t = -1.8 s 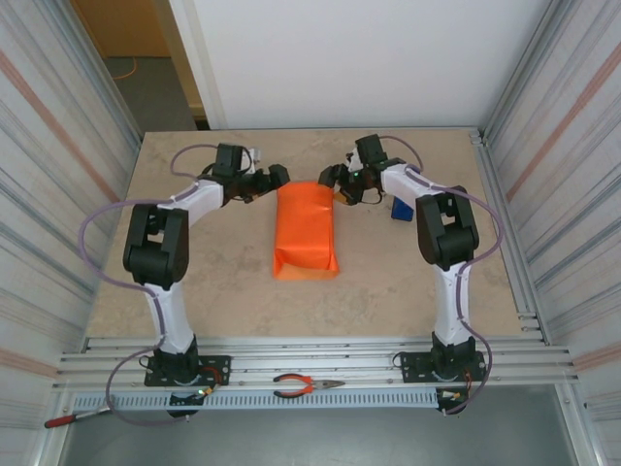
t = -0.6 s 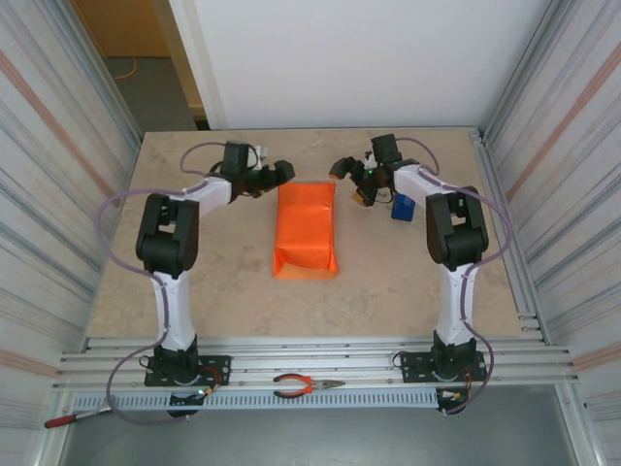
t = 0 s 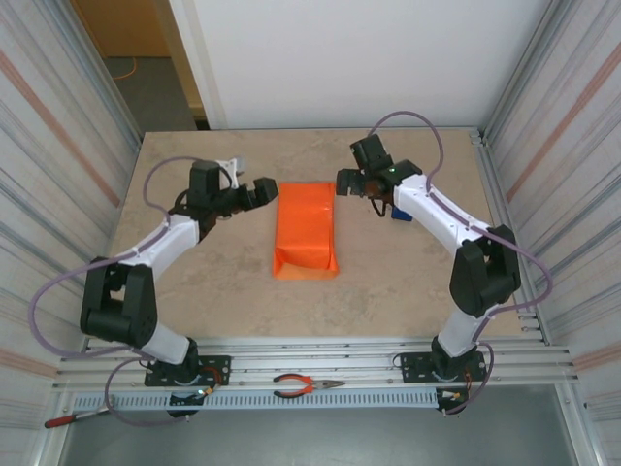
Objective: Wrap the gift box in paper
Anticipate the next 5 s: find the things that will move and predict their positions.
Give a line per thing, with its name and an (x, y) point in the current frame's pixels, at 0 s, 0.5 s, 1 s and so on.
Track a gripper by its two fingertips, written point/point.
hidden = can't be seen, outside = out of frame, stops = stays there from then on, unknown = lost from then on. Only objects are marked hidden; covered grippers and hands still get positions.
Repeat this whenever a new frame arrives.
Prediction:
robot's left gripper: (256, 195)/(278, 188) (266, 238)/(290, 234) (262, 251)/(289, 248) (256, 248)/(284, 246) (259, 247)/(286, 246) (264, 257)/(294, 259) (263, 253)/(294, 254) (264, 243)/(295, 243) (267, 257)/(287, 255) stops
robot's right gripper: (347, 184)/(381, 186) (354, 214)/(386, 223) (313, 245)/(344, 248) (306, 248)/(312, 249) (308, 251)/(310, 251) (313, 242)/(320, 243) (321, 248)/(343, 251) (328, 251)/(336, 252) (325, 252)/(334, 254) (326, 249)/(346, 252) (333, 254)/(334, 255)

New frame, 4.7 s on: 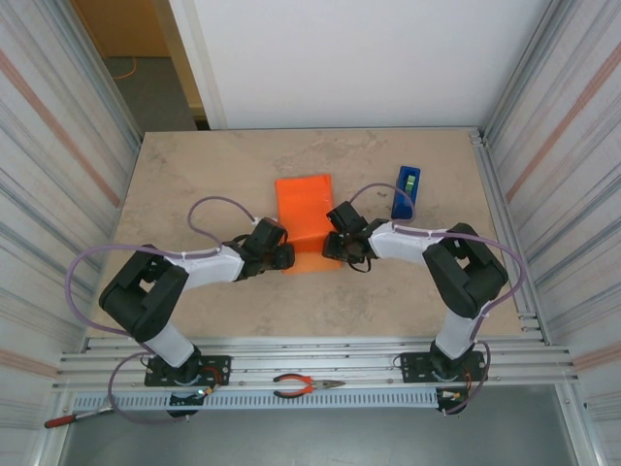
robot's left gripper: (267, 254)/(288, 253) (267, 253)/(287, 253) (267, 253)/(288, 253) (267, 246)/(288, 245) (272, 260)/(283, 259) (277, 262)/(278, 262) (277, 262)/(279, 262) (264, 253)/(294, 253) (263, 245)/(294, 246) stops
robot's right gripper: (328, 250)/(340, 252) (328, 255)/(338, 256) (324, 254)/(344, 258) (328, 253)/(348, 257) (333, 255)/(344, 258) (333, 256)/(340, 258) (332, 257)/(341, 259) (330, 252)/(361, 258) (335, 248)/(367, 255) (327, 252)/(358, 257) (324, 246)/(354, 252)

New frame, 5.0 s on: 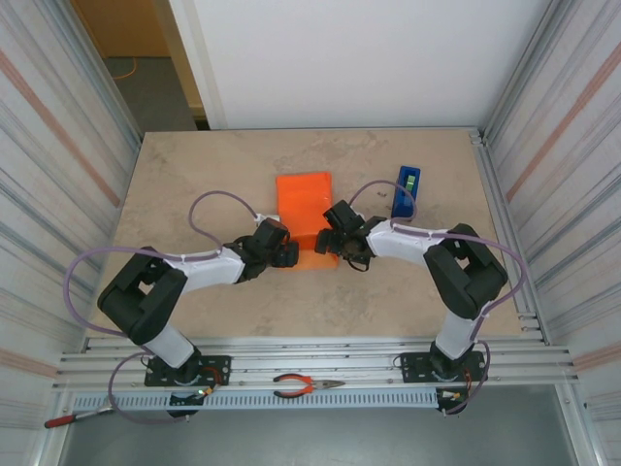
robot's left gripper: (260, 247)/(291, 249) (260, 249)/(291, 250) (260, 251)/(290, 252) (260, 250)/(290, 252) (260, 251)/(290, 252) (259, 250)/(291, 252) (265, 254)/(282, 253) (271, 256)/(282, 256) (279, 256)/(279, 256) (278, 256)/(280, 256) (270, 256)/(286, 256)
robot's right gripper: (324, 246)/(354, 252) (328, 248)/(351, 253) (327, 254)/(340, 257) (329, 256)/(338, 258) (331, 257)/(337, 258) (331, 259)/(332, 259) stops

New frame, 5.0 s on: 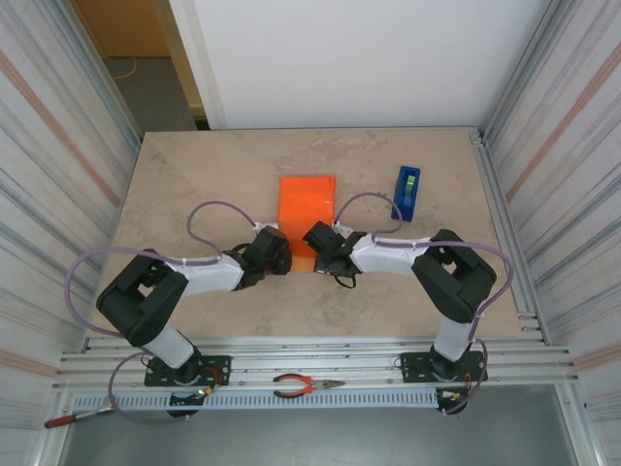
robot's right gripper: (330, 264)/(330, 264) (324, 263)/(337, 266) (328, 256)/(347, 260) (328, 253)/(337, 255) (327, 252)/(335, 254) (324, 256)/(334, 257) (326, 255)/(333, 257) (333, 256)/(333, 256) (331, 256)/(347, 259) (324, 246)/(345, 250) (327, 248)/(346, 252)

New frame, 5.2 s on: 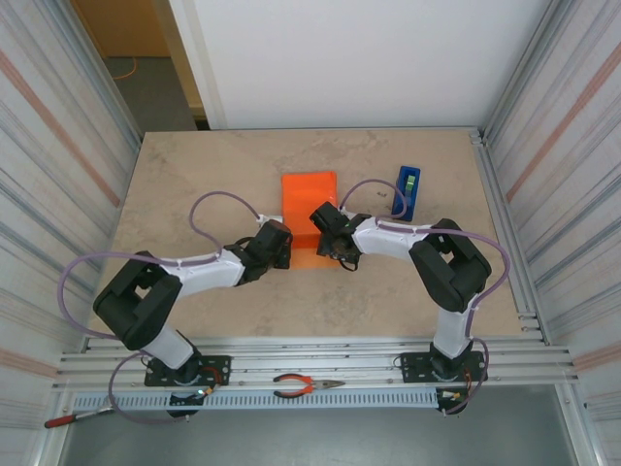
robot's left gripper: (274, 248)/(285, 249) (280, 252)/(283, 252) (282, 256)/(285, 257) (284, 257)/(285, 257) (284, 256)/(286, 257) (287, 245)/(297, 247) (288, 245)/(297, 247) (280, 244)/(294, 247) stops

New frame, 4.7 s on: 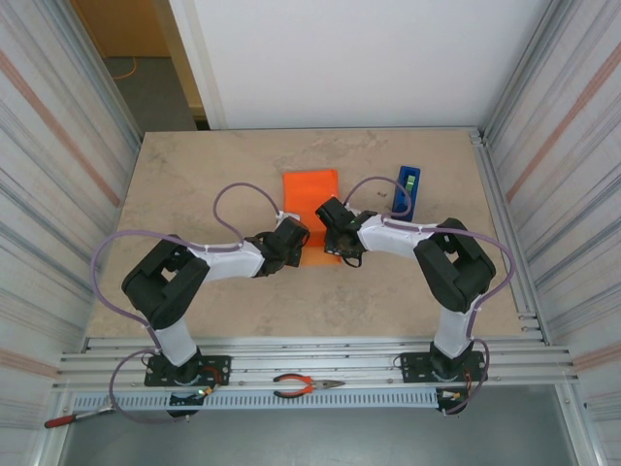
robot's left gripper: (281, 243)/(294, 246) (281, 243)/(294, 246) (280, 233)/(298, 237) (286, 209)/(308, 221) (287, 211)/(307, 230) (291, 215)/(308, 236) stops
robot's right gripper: (336, 246)/(341, 247) (334, 248)/(345, 251) (343, 252)/(344, 252) (348, 243)/(368, 249) (356, 243)/(377, 251) (349, 245)/(368, 253) (347, 244)/(365, 252) (345, 248)/(361, 256) (346, 250)/(355, 254) (346, 252)/(349, 253) (346, 252)/(346, 252)

